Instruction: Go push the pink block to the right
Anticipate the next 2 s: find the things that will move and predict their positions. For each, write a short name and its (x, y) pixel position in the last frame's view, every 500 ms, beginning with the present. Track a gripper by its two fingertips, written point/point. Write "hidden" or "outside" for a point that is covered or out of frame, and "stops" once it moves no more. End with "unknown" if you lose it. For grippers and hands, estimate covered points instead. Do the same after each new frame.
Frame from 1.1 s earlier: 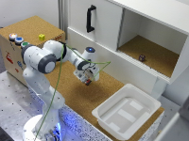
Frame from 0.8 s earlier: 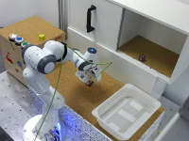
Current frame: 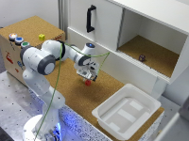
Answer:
pink block: (88, 83) (93, 85) (100, 88) (101, 88) (102, 89)
gripper: (86, 76)/(86, 76) (92, 80)/(92, 80) (100, 83)/(100, 83) (103, 83)/(103, 83) (104, 80)/(101, 78)

